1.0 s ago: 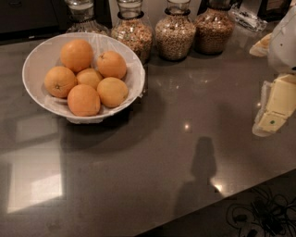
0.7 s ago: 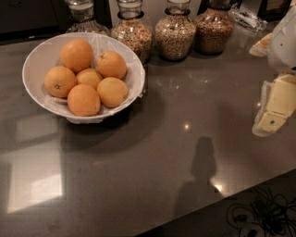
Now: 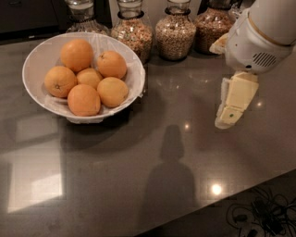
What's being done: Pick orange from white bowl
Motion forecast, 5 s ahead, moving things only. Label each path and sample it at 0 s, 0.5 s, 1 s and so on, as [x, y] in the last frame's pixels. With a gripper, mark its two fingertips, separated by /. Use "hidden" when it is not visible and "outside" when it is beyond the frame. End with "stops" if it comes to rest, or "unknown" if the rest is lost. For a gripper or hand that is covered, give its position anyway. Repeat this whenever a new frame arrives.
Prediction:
robot gripper: [220, 125]/[211, 50] [189, 115]/[177, 42] [167, 104]/[156, 35] [165, 103]/[155, 34] [158, 99]/[148, 30] [148, 92]/[138, 24] [138, 86]/[128, 18] [131, 79]/[120, 22] [123, 75]/[113, 27] [116, 75]/[107, 34] [113, 75]/[104, 38]

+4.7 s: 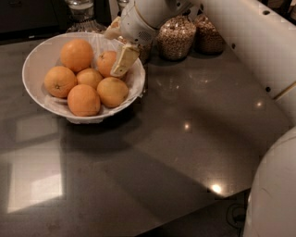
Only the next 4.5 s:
orange: [112, 65] [112, 65] [112, 65] [112, 65] [111, 64] [111, 65] [111, 65] [111, 64] [111, 63] [103, 59]
robot gripper: [114, 75]/[105, 36] [113, 75]/[104, 39] [111, 75]/[103, 42] [110, 76]/[102, 44] [108, 76]/[102, 45] [108, 75]/[101, 47] [107, 75]/[100, 50] [107, 74]/[99, 49] [106, 73]/[99, 48] [100, 68]/[91, 41]

